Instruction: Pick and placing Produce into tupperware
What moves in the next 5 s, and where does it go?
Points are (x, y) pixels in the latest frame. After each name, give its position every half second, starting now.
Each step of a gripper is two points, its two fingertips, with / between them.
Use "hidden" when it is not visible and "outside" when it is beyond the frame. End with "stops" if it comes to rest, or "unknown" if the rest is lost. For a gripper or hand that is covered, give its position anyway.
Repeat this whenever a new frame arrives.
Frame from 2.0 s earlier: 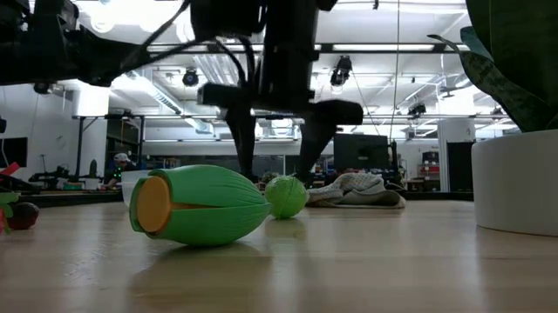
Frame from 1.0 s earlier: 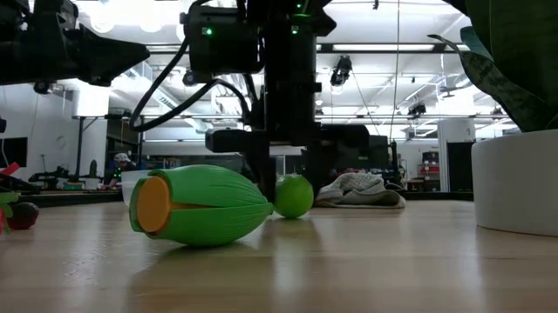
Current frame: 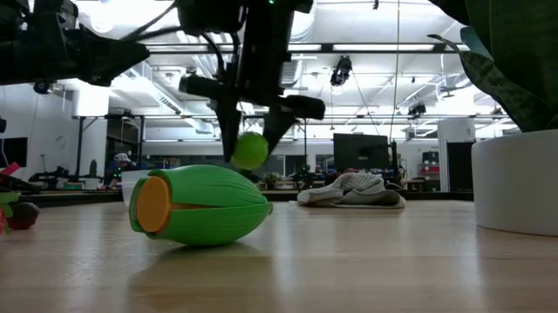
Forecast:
green toy cabbage: (249, 150) (233, 155) (216, 160) (202, 170) hidden hidden hidden hidden hidden hidden hidden
robot's right gripper: (232, 161)/(258, 163) (208, 144)/(229, 148) (189, 148)/(207, 154) (185, 172)/(203, 176) (178, 172)/(202, 178) (184, 105)/(201, 112) outside/(226, 3) outside/(244, 9) (269, 45)/(259, 56) (263, 77)/(229, 79) (245, 127)/(201, 121)

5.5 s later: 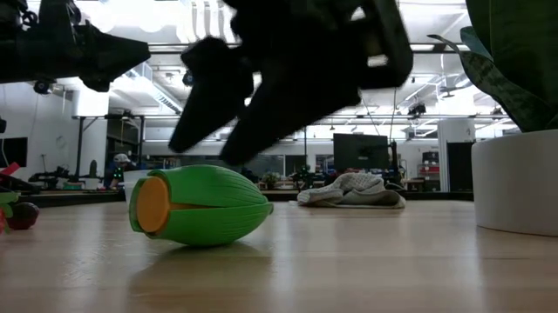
green toy cabbage: hidden hidden hidden hidden hidden (175, 190) (175, 190) (175, 190) (175, 190) (170, 190) (161, 190)
toy corn in green husk: (200, 205) (200, 205) (199, 205) (197, 204) (198, 178) (201, 124) (205, 111) (202, 131) (200, 150) (196, 164) (192, 174)
robot's right gripper: (218, 162)/(172, 151) (222, 252)/(174, 220) (216, 254)/(173, 224) (208, 249)/(184, 231) (214, 226)/(190, 210) (199, 137)/(193, 130) (190, 112)/(194, 111) (181, 129)/(190, 130) (181, 162)/(191, 161) stops

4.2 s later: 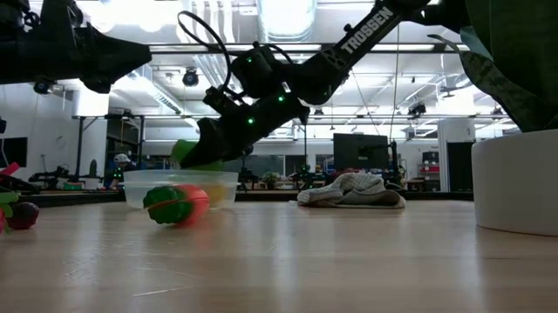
green toy cabbage: (175, 190) (167, 190) (158, 190) (149, 190) stops
toy corn in green husk: (199, 158) (195, 168) (191, 179) (187, 189) stops
robot's left gripper: (151, 60)/(149, 56) (151, 61)/(149, 56) (151, 61)/(149, 56) (151, 61)/(149, 56) (151, 61)/(149, 56) (151, 61)/(149, 57) (152, 63)/(150, 58) (153, 63)/(151, 58) (158, 5)/outside (218, 6)/outside (231, 53)/(213, 53)
robot's right gripper: (183, 164)/(193, 163) (180, 164)/(192, 164) (178, 159)/(193, 160) (176, 108)/(188, 113) (187, 47)/(194, 58) outside/(293, 2) (404, 4)/(394, 22) (418, 46)/(406, 61) (416, 27)/(405, 43) (416, 28)/(404, 43) (415, 32)/(404, 45)

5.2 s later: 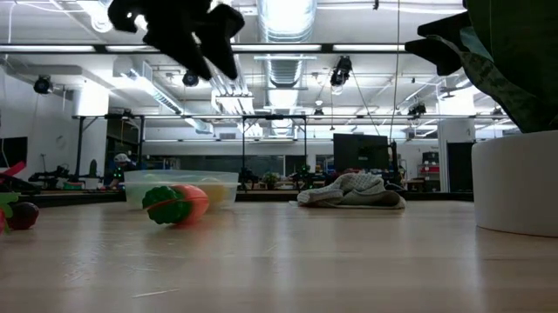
orange toy carrot with green top: (176, 204) (176, 204) (176, 204) (176, 204) (177, 205) (178, 205) (191, 203) (197, 202) (203, 197) (208, 197) (213, 195)
robot's left gripper: (232, 75)/(209, 77) (207, 138)/(168, 149) (206, 158)/(163, 170) (199, 173)/(157, 184) (205, 182)/(161, 195) (212, 212)/(168, 224) (231, 200)/(190, 213) (229, 203)/(190, 216) (226, 205)/(206, 212) (231, 200)/(213, 207) (234, 196)/(216, 203)

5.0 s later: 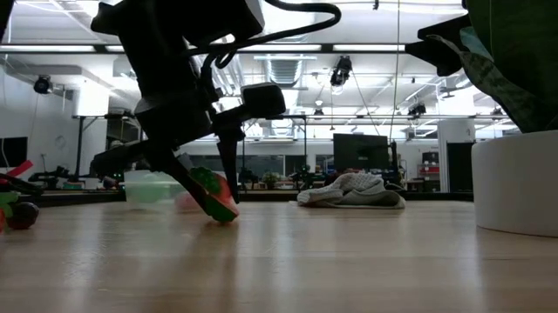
orange toy carrot with green top: (213, 195) (218, 189) (223, 144) (205, 113) (181, 128) (168, 145) (163, 162) (164, 177) (166, 193) stops
robot's left gripper: (234, 196)/(216, 203) (238, 188)/(221, 197) (239, 140)/(226, 149) (208, 112)/(199, 120) (183, 138)/(173, 143) (170, 155)/(159, 159) (176, 156)/(163, 163) (184, 151)/(166, 162) (207, 122)/(192, 133) (197, 97)/(175, 107) (129, 120)/(97, 121)

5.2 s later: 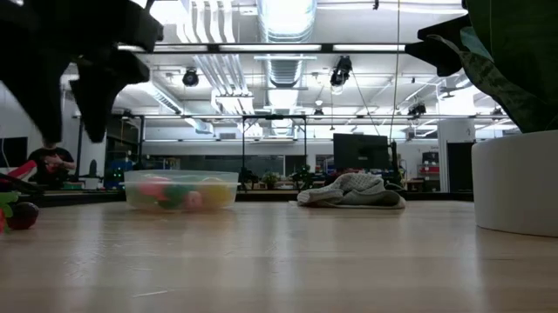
dark purple toy fruit: (22, 216) (22, 216) (22, 216) (22, 216) (23, 216) (24, 216) (72, 190) (119, 165) (146, 156) (168, 152) (185, 148)
robot's left gripper: (100, 138)/(65, 138) (79, 174)/(37, 176) (60, 200)/(13, 204) (56, 216)/(8, 223) (51, 219)/(8, 225) (36, 220)/(24, 222) (47, 212)/(41, 212) (127, 173)/(123, 174) (186, 145)/(184, 146) (194, 147)/(194, 148) (192, 151)/(191, 151)

